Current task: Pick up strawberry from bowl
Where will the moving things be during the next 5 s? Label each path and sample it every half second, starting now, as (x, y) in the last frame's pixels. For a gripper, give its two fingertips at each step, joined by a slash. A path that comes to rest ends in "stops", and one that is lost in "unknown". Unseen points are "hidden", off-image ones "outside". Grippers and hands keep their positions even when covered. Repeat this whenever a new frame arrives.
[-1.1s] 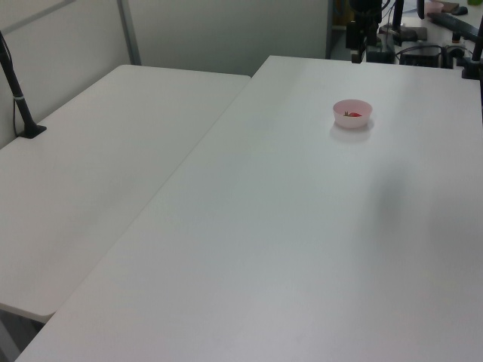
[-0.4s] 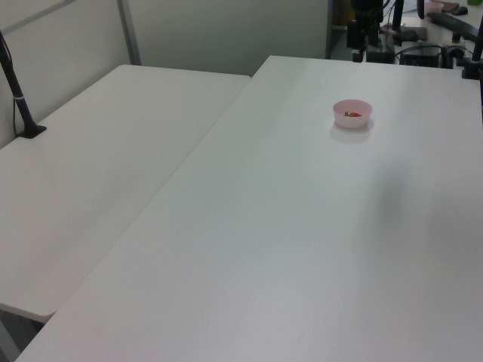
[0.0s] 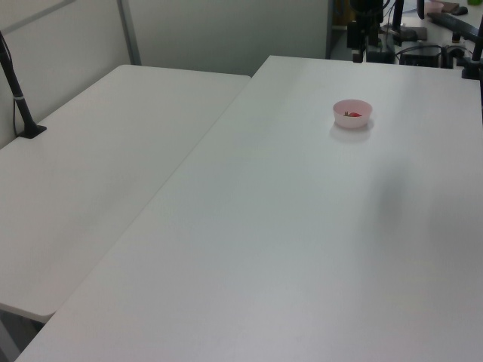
red strawberry: (352, 118) (352, 118) (352, 118) (352, 118) (352, 118) (352, 118) (353, 116) (354, 113) (352, 100) (357, 90) (385, 89)
gripper: (373, 46)/(358, 62) (377, 43)/(368, 59) (371, 58)/(364, 73) (357, 84)/(351, 95) (354, 98)/(349, 110) (355, 109)/(350, 120) (357, 114)/(353, 125) (356, 113)/(353, 121) (351, 99)/(348, 107) (360, 85)/(357, 92) (386, 88)/(382, 96)

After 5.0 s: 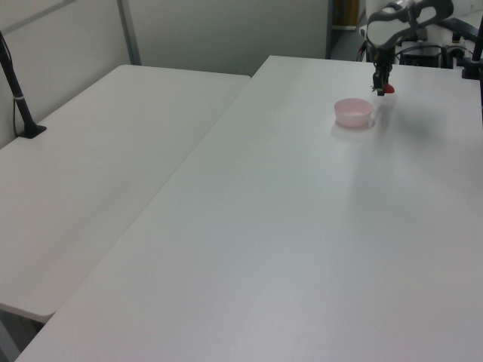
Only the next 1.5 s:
gripper: (386, 88)/(382, 96) (385, 68)/(378, 83) (361, 47)/(349, 61) (366, 36)/(351, 51)

